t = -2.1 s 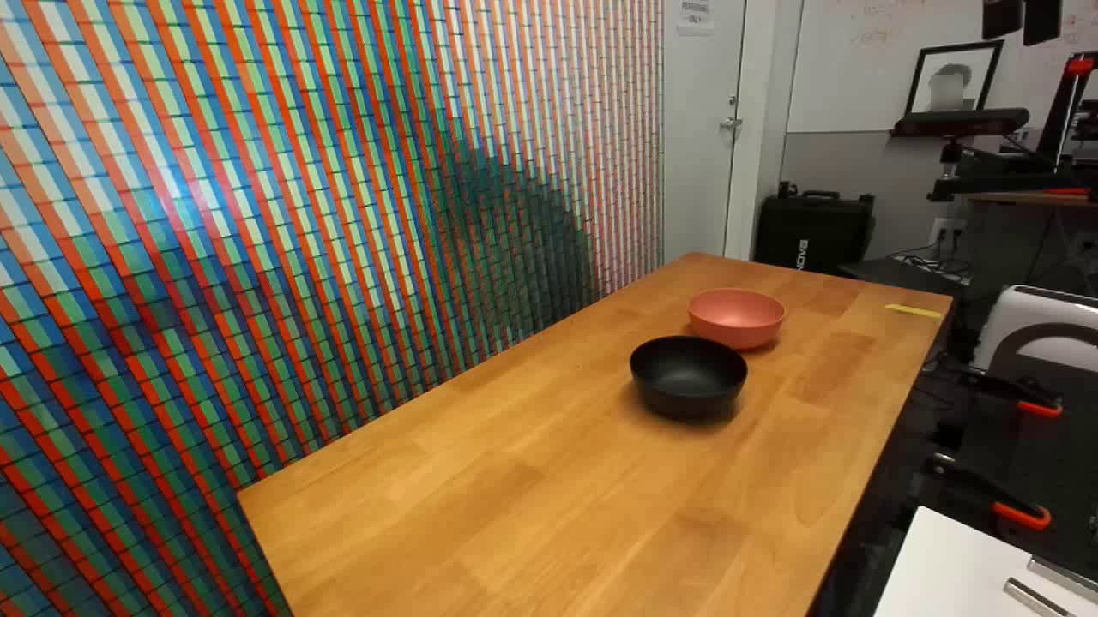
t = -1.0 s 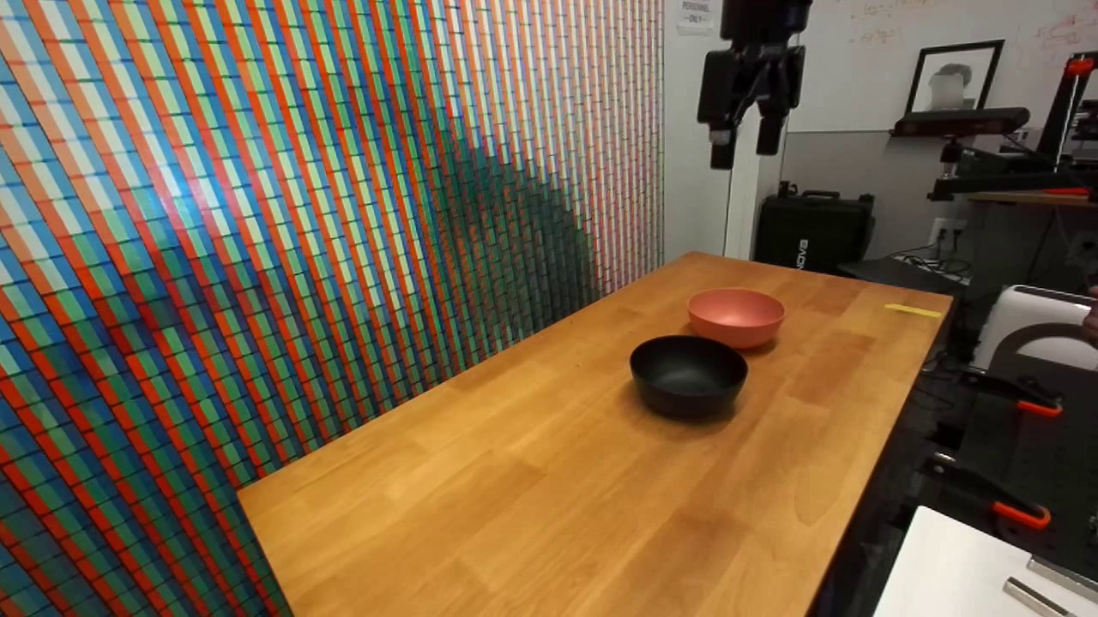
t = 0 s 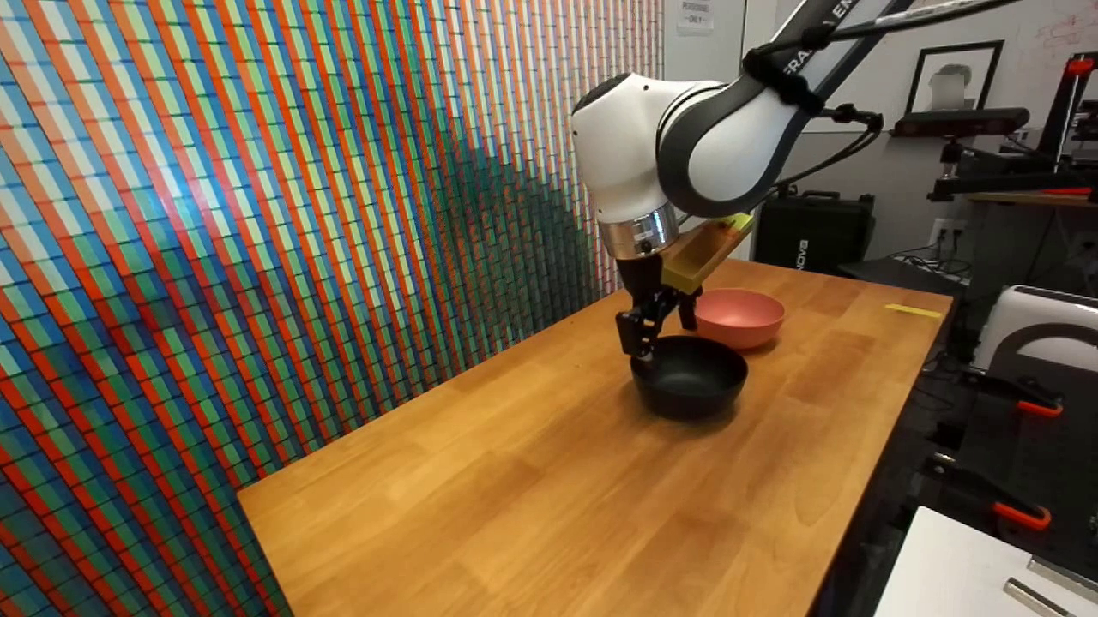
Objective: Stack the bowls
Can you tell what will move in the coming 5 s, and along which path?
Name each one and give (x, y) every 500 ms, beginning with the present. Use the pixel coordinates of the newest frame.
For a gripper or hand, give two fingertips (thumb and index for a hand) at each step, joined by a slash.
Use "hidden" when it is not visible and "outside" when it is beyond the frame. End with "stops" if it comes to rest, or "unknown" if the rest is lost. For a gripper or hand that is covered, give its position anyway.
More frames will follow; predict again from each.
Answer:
black bowl: (688, 375) (688, 375) (688, 375) (688, 375) (689, 375) (690, 369) (690, 356) (704, 335) (728, 307) (752, 279) (757, 280)
human hand: outside outside (1050, 218)/(1048, 245) (1080, 219)/(1070, 246) (1091, 219)/(1077, 244) (1091, 209)/(1078, 232) (1086, 198)/(1075, 219) (1084, 194)/(1073, 213) (1083, 194)/(1071, 212) (1083, 194)/(1069, 211) (1056, 202)/(1041, 220)
gripper: (688, 329)/(655, 367) (666, 353)/(635, 392) (660, 360)/(629, 400) (662, 365)/(631, 406) (668, 391)/(645, 422) (663, 397)/(659, 402) (663, 392)/(662, 394) (648, 356)/(646, 358) (672, 314)/(670, 316) (713, 302)/(711, 304) (727, 294)/(726, 295)

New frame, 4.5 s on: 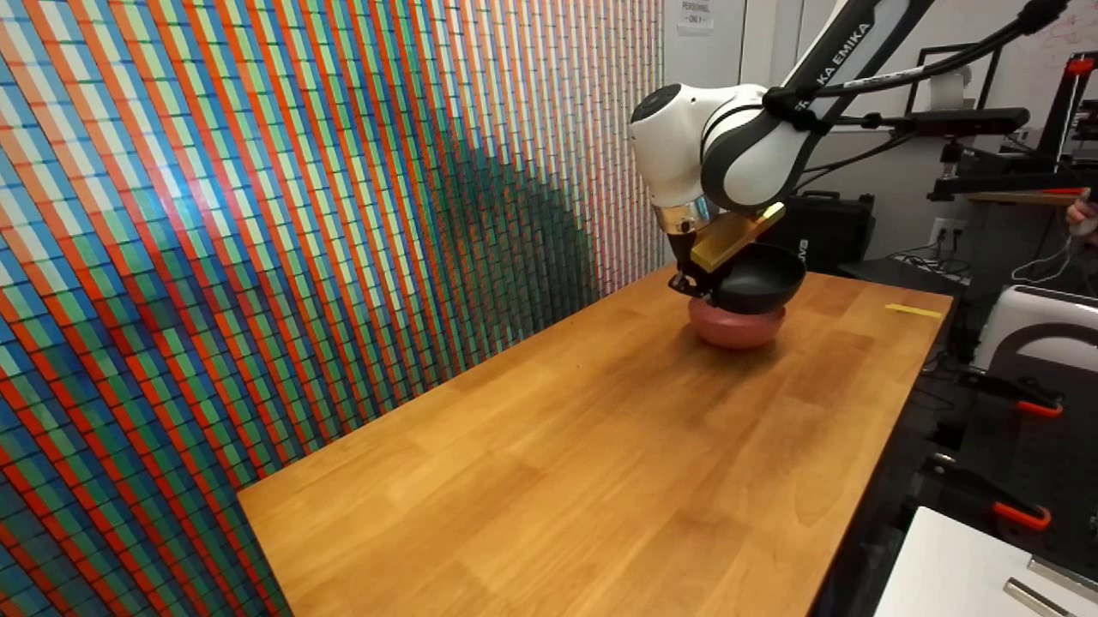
black bowl: (753, 278) (758, 280) (760, 284) (749, 296) (738, 309) stops
human hand: (1083, 194)/(1069, 211) (1054, 203)/(1039, 221) (1030, 210)/(1014, 229) (1031, 206)/(1016, 225) (1033, 201)/(1019, 222) (1041, 198)/(1028, 214) (1052, 193)/(1043, 207) (1056, 192)/(1047, 207) (1063, 198)/(1053, 214) (1063, 212)/(1052, 230) (1056, 230)/(1045, 249)
gripper: (715, 301)/(713, 303) (728, 294)/(726, 295) (721, 306)/(719, 308) (704, 307)/(702, 308) (710, 303)/(700, 308) (724, 293)/(689, 309) (724, 293)/(683, 315) (709, 277)/(673, 295) (706, 281)/(695, 286) (728, 290)/(725, 291) (740, 310)/(737, 311)

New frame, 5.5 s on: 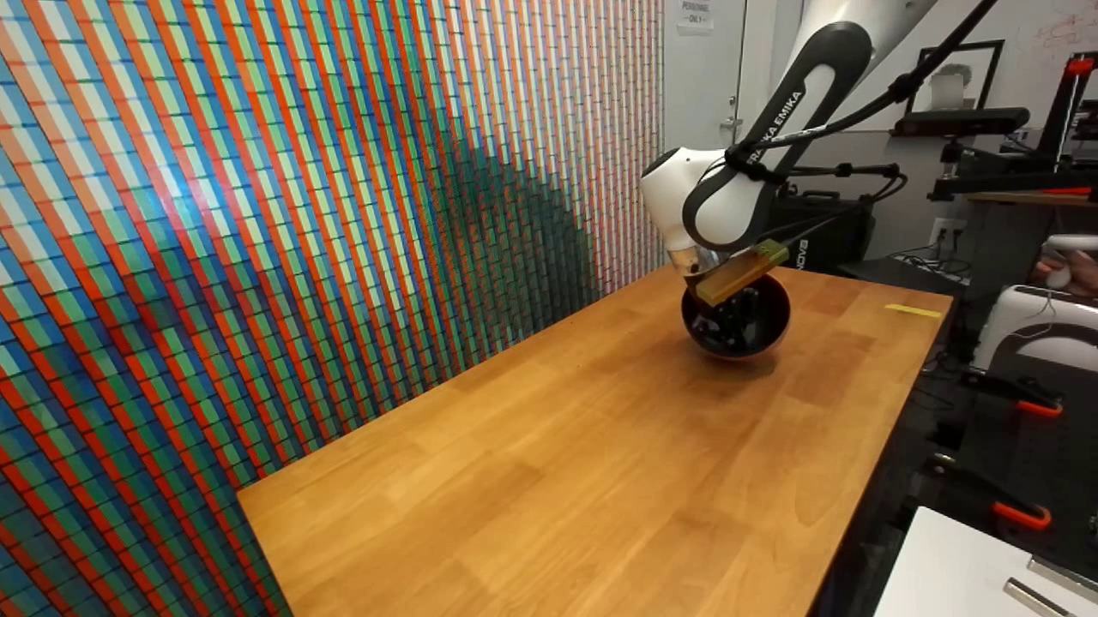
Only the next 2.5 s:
black bowl: (736, 314) (746, 313) (772, 327) stops
pink bowl: (736, 320) (753, 324) (770, 344) stops
human hand: (1050, 250)/(1036, 269) (1076, 207)/(1062, 231) outside outside (1088, 106)/(1076, 125) outside
gripper: (744, 348)/(741, 350) (742, 348)/(739, 350) (734, 310)/(731, 312) (730, 262)/(727, 263) (703, 233)/(700, 235) (707, 228)/(696, 236)

